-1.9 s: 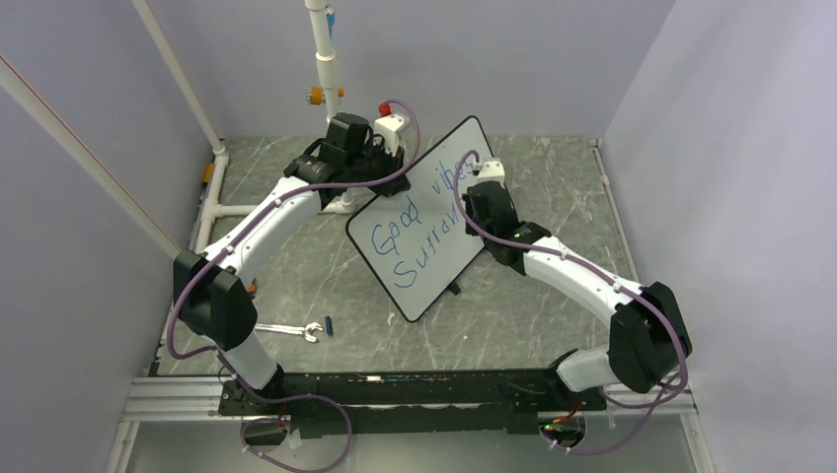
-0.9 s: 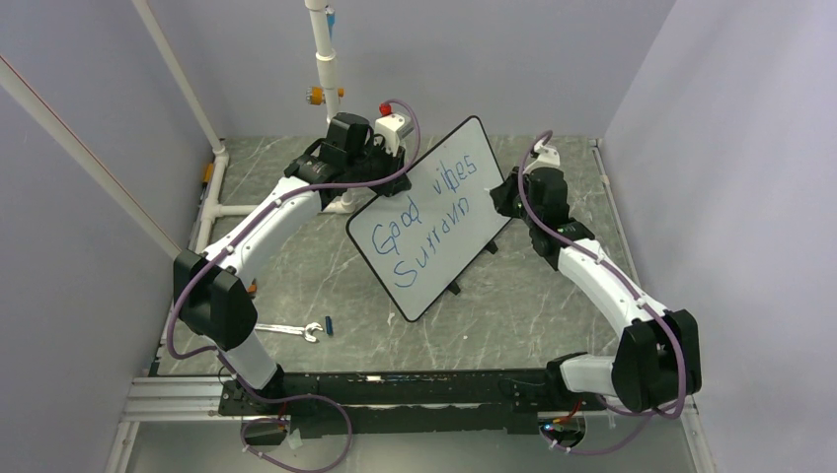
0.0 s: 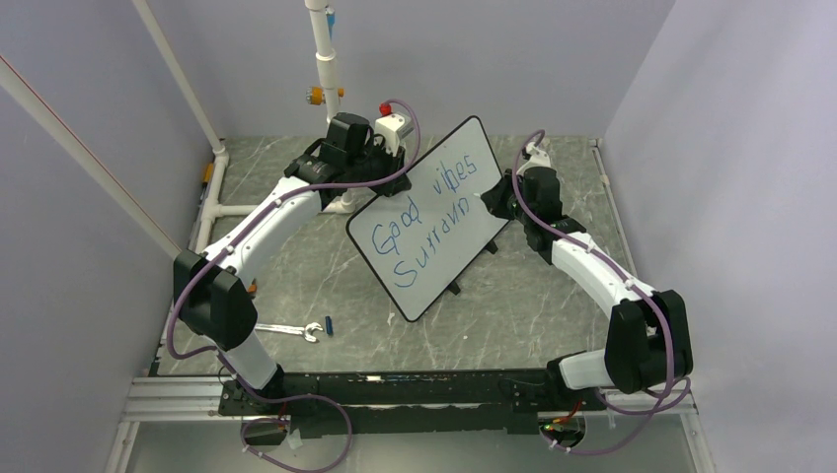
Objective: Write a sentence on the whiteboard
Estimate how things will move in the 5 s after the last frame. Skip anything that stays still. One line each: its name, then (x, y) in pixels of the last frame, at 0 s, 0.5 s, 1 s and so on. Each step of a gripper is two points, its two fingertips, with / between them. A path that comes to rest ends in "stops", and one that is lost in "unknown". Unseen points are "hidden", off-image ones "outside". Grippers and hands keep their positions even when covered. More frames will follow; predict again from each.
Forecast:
whiteboard: (433, 220) (433, 220) (433, 220) (433, 220) (433, 220) (433, 220) (433, 220) (433, 220) (433, 220) (438, 216) (450, 212)
white marker pen: (487, 197) (485, 199) (484, 200) (485, 205) (485, 198) (484, 191) (486, 196) (492, 201) (500, 202) (509, 210) (518, 223)
robot's left gripper: (406, 183)/(410, 185) (406, 183)/(410, 185) (406, 183)/(410, 185) (406, 183)/(410, 185) (406, 183)/(410, 185) (406, 183)/(410, 185) (406, 183)/(410, 185) (406, 183)/(410, 185) (406, 183)/(410, 185) (408, 182)/(411, 184) (433, 177)/(436, 181)
robot's right gripper: (484, 196)/(487, 196) (481, 197)/(484, 197) (480, 198)/(483, 198) (481, 203)/(484, 203) (483, 197)/(486, 198) (482, 188)/(484, 189) (482, 191)/(484, 192) (486, 200)/(489, 200) (494, 196)/(496, 197) (506, 214)/(508, 215) (516, 222)/(519, 223)

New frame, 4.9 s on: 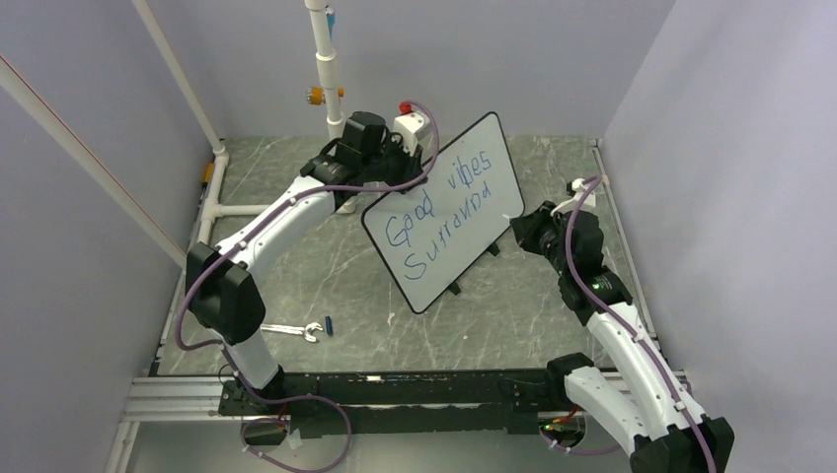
whiteboard: (447, 212) (456, 212) (456, 211) (455, 210) (453, 215) (454, 223) (456, 228) stops
robot's left gripper: (424, 178)/(427, 181) (437, 177)/(440, 180) (434, 175)/(437, 178) (431, 172)/(435, 177) (422, 173)/(429, 180) (414, 188)/(423, 199) (414, 191)/(425, 205) (410, 194)/(427, 213) (389, 194)/(413, 215) (315, 270)/(343, 274) (311, 310)/(328, 308)

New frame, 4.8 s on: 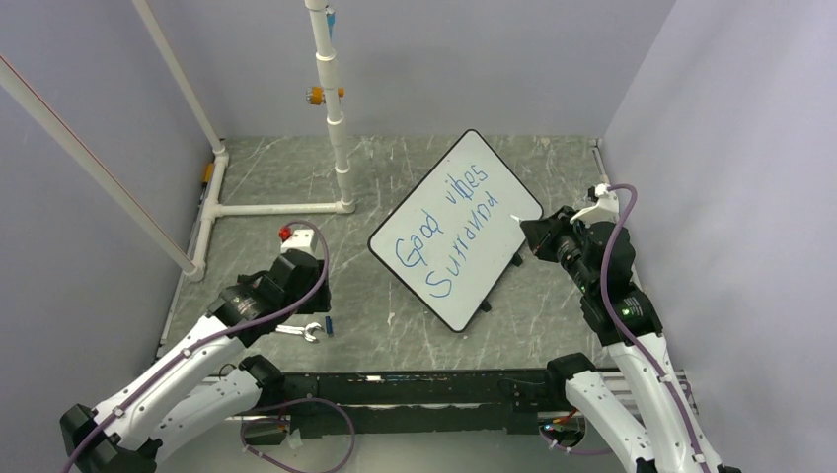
white marker pen: (527, 225) (526, 227) (526, 228) (525, 227) (524, 224) (511, 226) (493, 230) (475, 245) (455, 262) (448, 264) (448, 262)
blue marker cap: (328, 325) hidden hidden hidden hidden hidden (386, 265) (400, 262) (415, 264) stops
robot's left gripper: (306, 295)/(329, 295) (317, 318)/(332, 316) (325, 324)/(336, 322) (329, 326)/(333, 325) (335, 323)/(337, 323) (373, 275)/(374, 276) (384, 268)/(385, 271) (401, 261)/(402, 263) (415, 266)/(415, 268) stops
robot's right gripper: (525, 223)/(528, 223) (524, 226)/(527, 226) (524, 226)/(527, 227) (524, 227)/(527, 227) (524, 223)/(527, 224) (512, 222)/(515, 222) (495, 228)/(497, 228) (479, 240)/(481, 239) (459, 254)/(460, 252) (446, 260)/(448, 259) (447, 259)/(448, 257)

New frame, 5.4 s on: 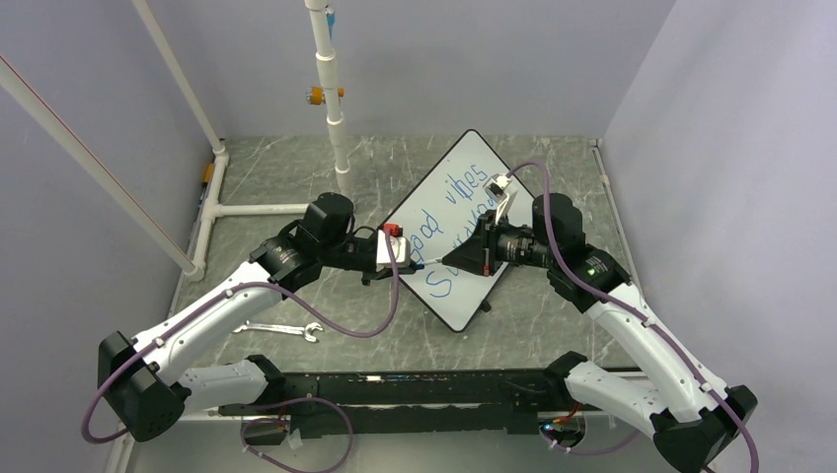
white marker pen: (446, 261) (447, 261) (447, 261) (444, 261) (444, 260) (444, 258) (443, 258) (440, 260) (437, 264) (430, 269) (428, 268)
robot's left gripper: (415, 268)/(415, 271) (415, 267)/(415, 270) (415, 268)/(415, 271) (414, 268)/(414, 270) (414, 263)/(414, 265) (414, 263)/(414, 265) (414, 263)/(414, 265) (411, 266)/(411, 268) (407, 271)/(408, 273) (403, 281)/(403, 283) (408, 280)/(408, 282)
robot's right gripper: (444, 259)/(446, 257) (445, 257)/(447, 256) (445, 259)/(447, 258) (441, 260)/(443, 259) (445, 257)/(447, 256) (444, 256)/(446, 255) (443, 256)/(445, 255) (440, 257)/(441, 256) (434, 261)/(436, 260) (426, 268)/(428, 267) (416, 267)/(417, 266)

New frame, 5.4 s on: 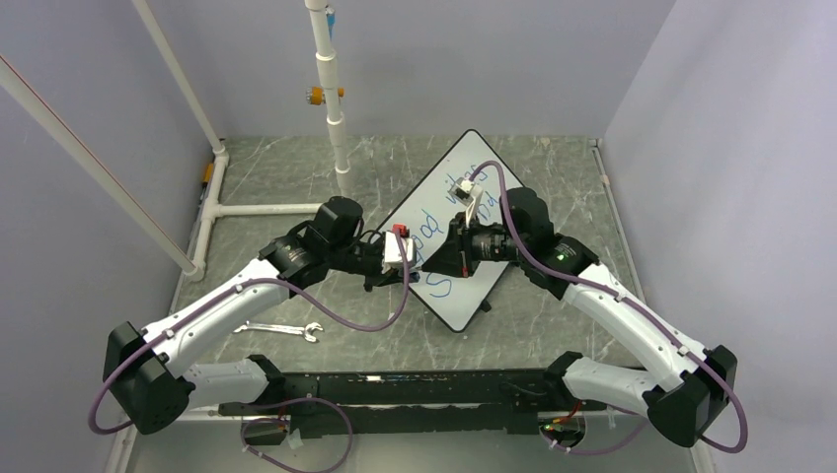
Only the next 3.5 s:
white marker pen: (429, 268) (436, 266) (452, 249) (492, 248) (520, 255) hidden hidden hidden
blue marker cap: (413, 277) (424, 288) (486, 423) hidden hidden hidden hidden hidden
robot's left gripper: (414, 276)/(414, 279) (414, 276)/(414, 278) (414, 277)/(414, 277) (428, 292)/(427, 314) (459, 346)/(455, 371) (459, 338)/(458, 361) (428, 307)/(433, 332) (340, 250)/(368, 282)
robot's right gripper: (424, 265)/(425, 263) (433, 265)/(435, 264) (447, 248)/(449, 247) (493, 244)/(496, 244) (523, 252)/(526, 253) (524, 284)/(527, 286) (526, 289)/(529, 291) (509, 280)/(531, 291)

